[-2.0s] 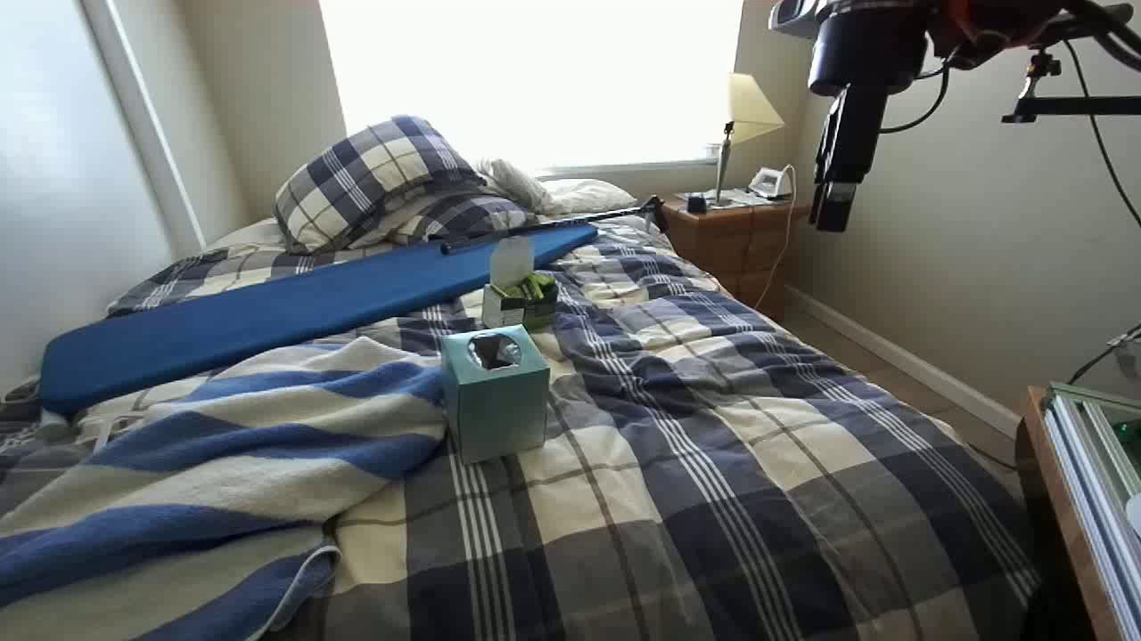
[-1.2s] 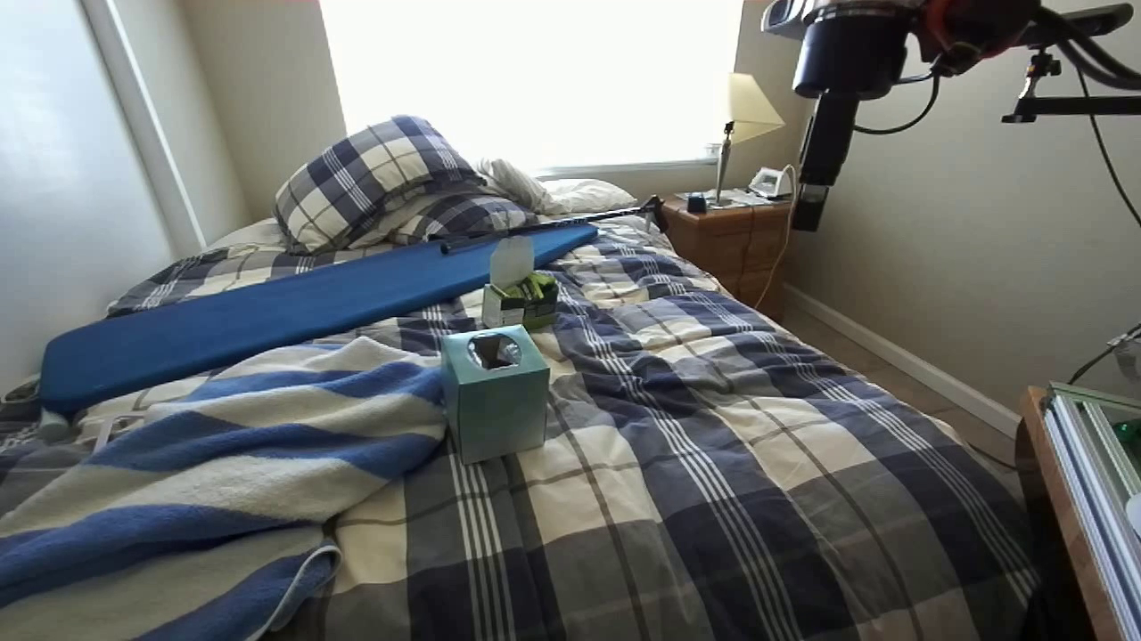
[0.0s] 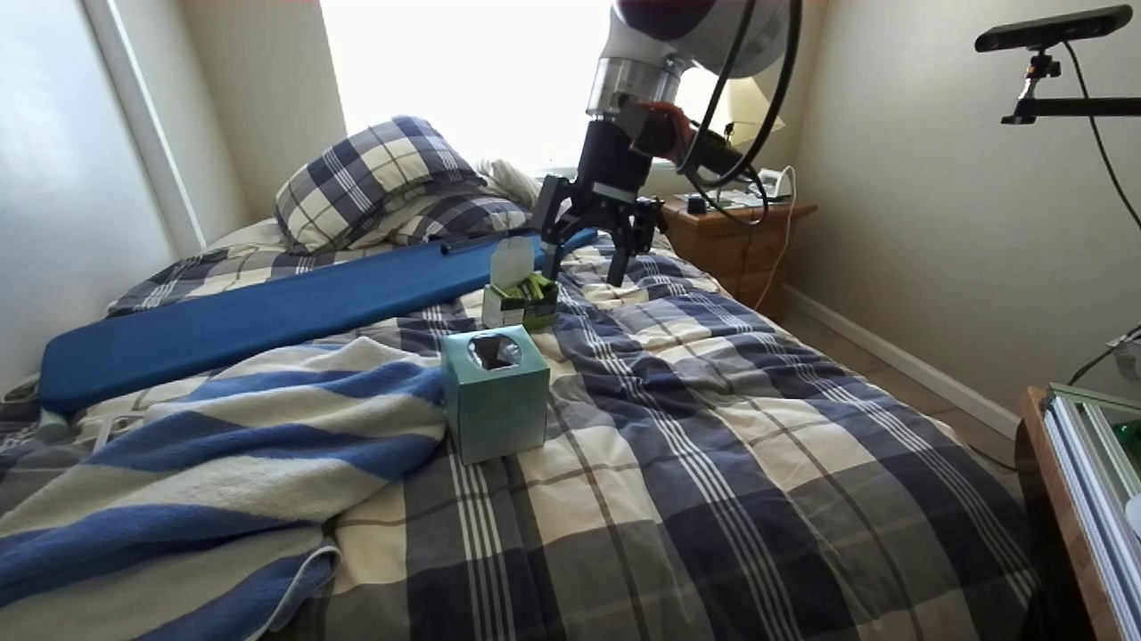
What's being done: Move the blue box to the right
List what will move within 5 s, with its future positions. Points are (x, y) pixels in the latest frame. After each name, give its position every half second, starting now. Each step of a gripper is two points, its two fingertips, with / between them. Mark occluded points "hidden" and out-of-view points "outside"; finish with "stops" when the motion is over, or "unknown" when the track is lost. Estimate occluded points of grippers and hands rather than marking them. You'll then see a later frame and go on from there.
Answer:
light blue tissue box: (496, 394) (496, 394) (496, 394) (496, 394) (496, 394) (496, 394) (496, 388) (497, 380) (538, 364) (600, 344) (661, 324)
gripper: (613, 285)/(553, 280) (594, 309)/(534, 305) (592, 310)/(532, 305) (579, 339)/(520, 339) (567, 355)/(511, 355) (550, 364)/(495, 364) (525, 379)/(495, 379) (521, 381)/(519, 381) (588, 348)/(585, 348) (705, 318)/(702, 318) (704, 320)/(702, 320)

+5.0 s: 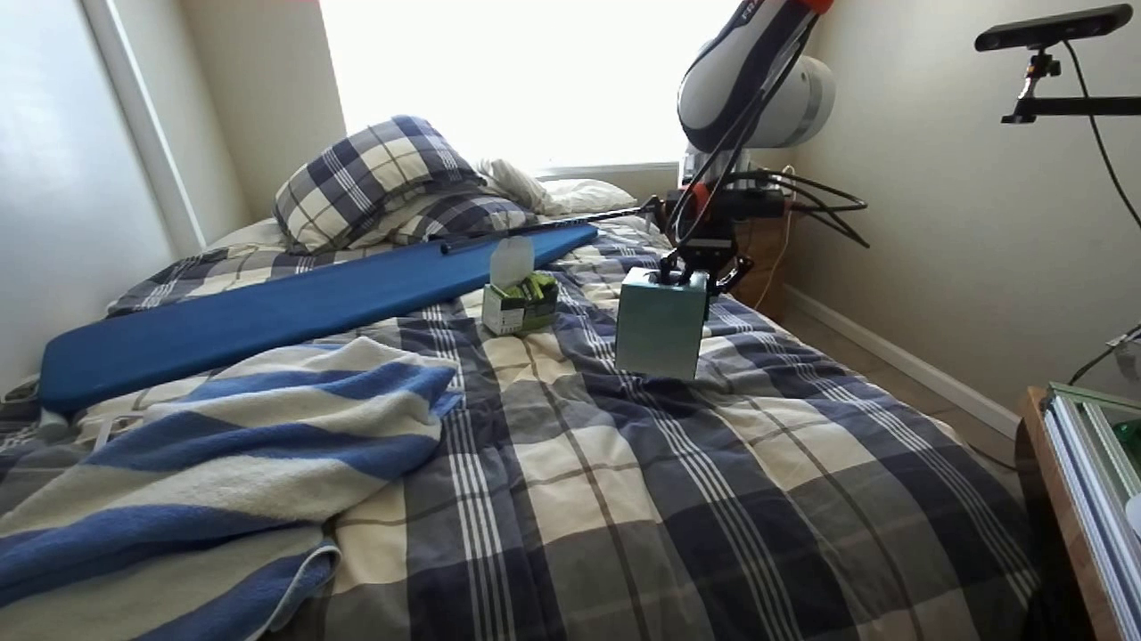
light blue tissue box: (661, 324) (683, 296) (725, 267) (711, 240) (673, 245) (656, 259) (654, 268) stops
gripper: (704, 320)/(702, 320) (724, 296)/(722, 296) (769, 271)/(767, 271) (739, 240)/(737, 240) (692, 246)/(691, 246) (685, 270)/(683, 269) (681, 276)/(667, 269) (684, 262)/(655, 247) (681, 244)/(642, 235) (674, 248)/(627, 247) (716, 262)/(667, 271)

